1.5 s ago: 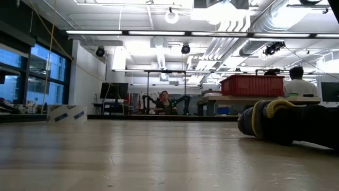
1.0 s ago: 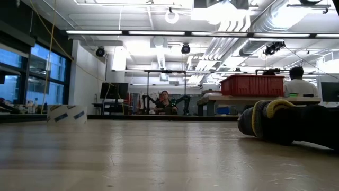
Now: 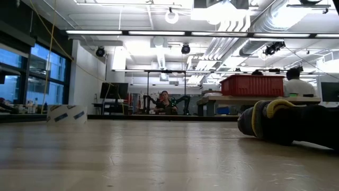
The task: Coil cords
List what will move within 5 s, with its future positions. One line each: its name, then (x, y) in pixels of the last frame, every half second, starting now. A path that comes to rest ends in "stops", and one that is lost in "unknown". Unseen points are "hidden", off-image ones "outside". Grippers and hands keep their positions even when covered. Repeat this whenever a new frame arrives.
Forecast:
black cord: hidden hidden hidden (171, 4) (171, 3) (173, 2) (177, 2) (181, 1) (180, 1) hidden hidden

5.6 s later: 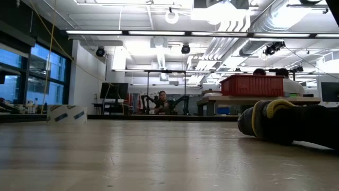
black cord: hidden hidden hidden hidden hidden hidden hidden (162, 32) (146, 23) (151, 22) (139, 15)

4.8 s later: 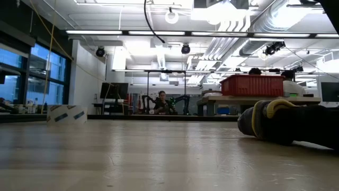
black cord: (148, 23) (126, 3) hidden hidden (152, 16) (165, 10) (150, 13) (156, 11) (160, 12) (161, 11) hidden

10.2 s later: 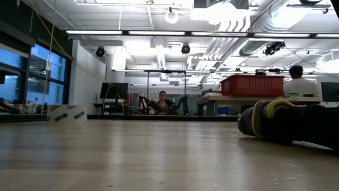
black cord: hidden hidden hidden hidden (164, 32) (170, 25) (176, 17) (181, 12) (185, 15) (173, 11) hidden

